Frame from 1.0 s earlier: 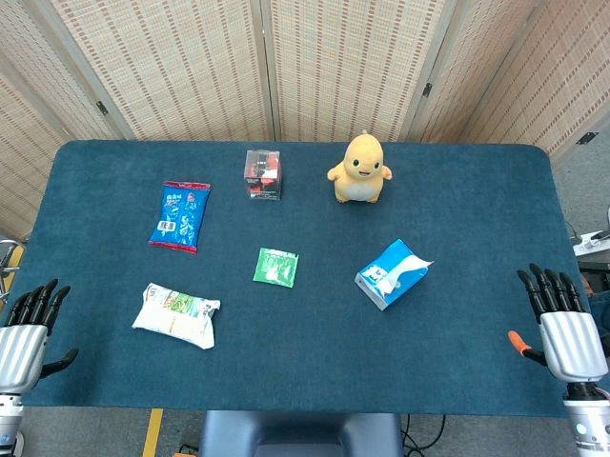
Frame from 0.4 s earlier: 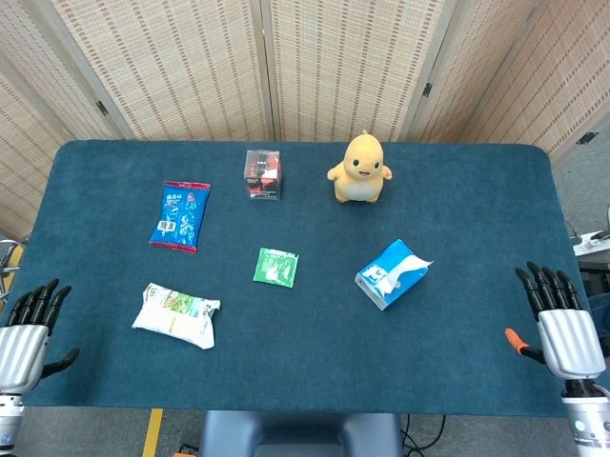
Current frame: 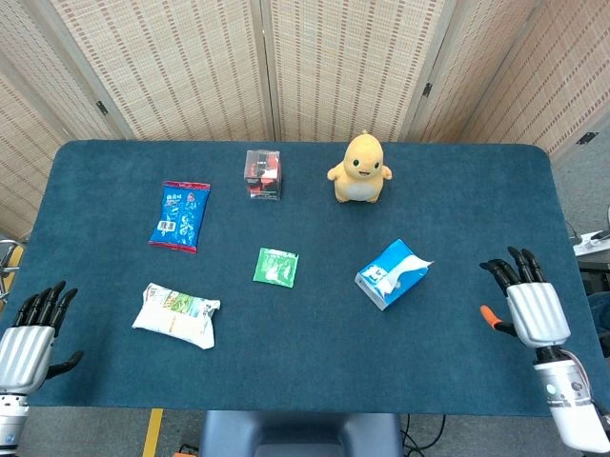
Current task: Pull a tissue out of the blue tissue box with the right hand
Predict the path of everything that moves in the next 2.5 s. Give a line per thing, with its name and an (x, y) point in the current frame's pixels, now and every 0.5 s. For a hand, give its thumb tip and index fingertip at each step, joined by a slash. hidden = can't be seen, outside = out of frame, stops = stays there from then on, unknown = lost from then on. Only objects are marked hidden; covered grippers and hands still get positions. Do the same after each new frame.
white tissue: (402, 270) (402, 270) (402, 270) (400, 275) (405, 293) (422, 328)
right robot hand: (483, 308)/(481, 266) (434, 283)/(428, 244) (407, 275)/(402, 261) (408, 277)/(404, 266) (434, 298)/(429, 286) (457, 329)/(454, 323)

